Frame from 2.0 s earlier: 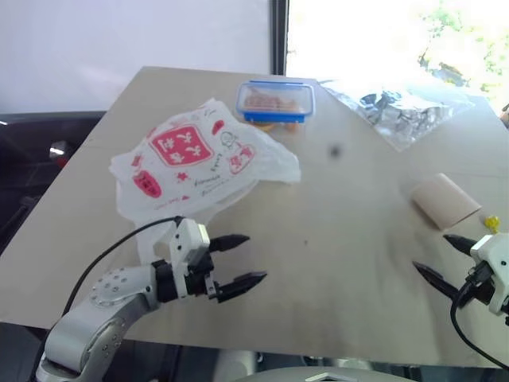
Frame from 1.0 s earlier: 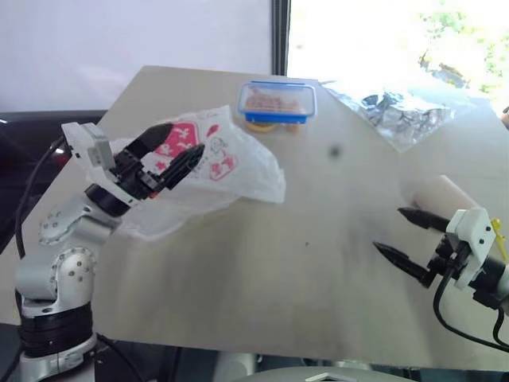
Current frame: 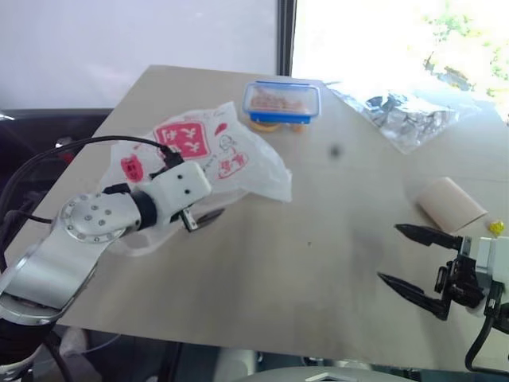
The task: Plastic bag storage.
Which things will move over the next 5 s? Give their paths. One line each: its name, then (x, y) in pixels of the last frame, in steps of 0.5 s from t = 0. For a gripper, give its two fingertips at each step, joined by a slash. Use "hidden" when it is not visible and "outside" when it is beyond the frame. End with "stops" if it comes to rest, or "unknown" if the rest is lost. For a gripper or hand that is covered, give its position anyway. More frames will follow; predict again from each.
white plastic bag with red print: (199, 171) (208, 164) (218, 158) (220, 158) (223, 156) (220, 154) (220, 152) (220, 150) (217, 148) stops
pale pink mug: (447, 202) (447, 202) (447, 202) (447, 202) (444, 196) (434, 181) (366, 182) (290, 186) (275, 187) (275, 195) (276, 187)
left gripper: (203, 172)/(225, 209) (214, 146)/(228, 166) (225, 119)/(231, 123) (226, 120)/(231, 123) (234, 115)/(239, 118) (228, 108)/(234, 111) (228, 98)/(234, 101) (227, 94)/(232, 97) (217, 91)/(223, 93) (208, 94)/(214, 96) (205, 93)/(211, 95)
right gripper: (377, 273)/(394, 226) (393, 238)/(419, 199) (409, 203)/(444, 171) (433, 212)/(468, 205) (433, 206)/(442, 206) (424, 193)/(432, 192) (370, 197)/(380, 187) (314, 207)/(326, 188) (266, 186)/(279, 166) (294, 214)/(303, 191) (266, 192)/(277, 169)

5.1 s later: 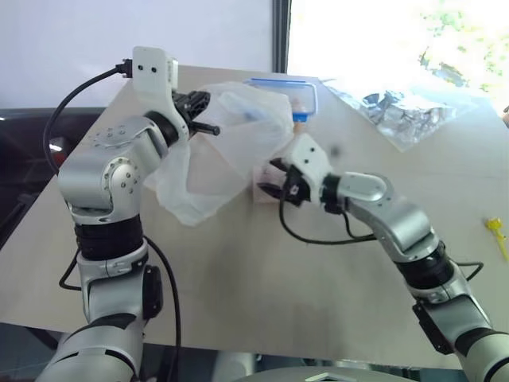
white plastic bag with red print: (214, 148) (214, 148) (214, 148) (214, 147) (215, 149) (216, 154) (216, 152) (223, 152) stops
pale pink mug: (276, 184) (266, 181) (305, 175) (306, 165) (274, 156) (234, 147) (224, 150) hidden hidden hidden hidden
left gripper: (205, 92)/(211, 95) (201, 93)/(207, 95) (202, 95)/(208, 98) (206, 91)/(211, 93) (226, 85)/(231, 88) (248, 88)/(254, 91) (235, 93)/(241, 96) (231, 103)/(237, 106) (235, 112)/(241, 115) (234, 111)/(239, 114) (230, 97)/(236, 101)
right gripper: (256, 185)/(269, 162) (239, 185)/(247, 156) (291, 181)/(297, 158) (305, 173)/(316, 149) (276, 166)/(286, 140) (233, 155)/(243, 131) (256, 141)/(275, 112) (353, 150)/(377, 122) (484, 222)/(489, 220) (482, 225)/(487, 223) (335, 171)/(340, 168)

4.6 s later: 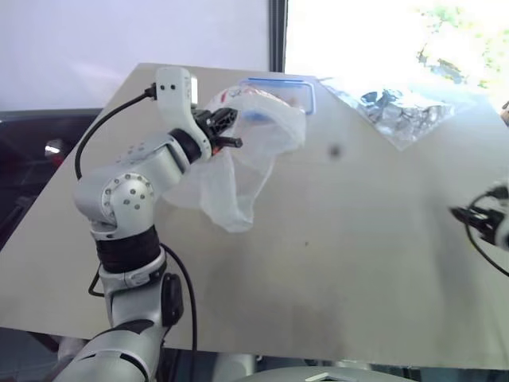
white plastic bag with red print: (224, 153) (225, 151) (225, 150) (224, 150) (222, 152) (218, 151) (219, 143) (221, 135) (261, 94) (307, 95) (321, 146)
pale pink mug: hidden hidden hidden hidden hidden hidden hidden (219, 145) hidden (313, 129) hidden
left gripper: (232, 109)/(238, 111) (230, 95)/(235, 98) (229, 88)/(234, 92) (229, 95)/(234, 99) (226, 123)/(231, 128) (223, 209)/(226, 222) (214, 170)/(218, 178) (205, 132)/(211, 134) (153, 40)/(159, 40) (177, 27)/(183, 29) (229, 127)/(233, 130)
right gripper: (449, 209)/(455, 208) (307, 161)/(312, 158) (240, 134)/(254, 123) (275, 126)/(295, 111) (294, 108)/(300, 103) (303, 106)/(308, 102) (305, 107)/(310, 103) (307, 108)/(312, 104) (388, 34)/(393, 32) (430, 43)/(435, 40) (411, 163)/(412, 154)

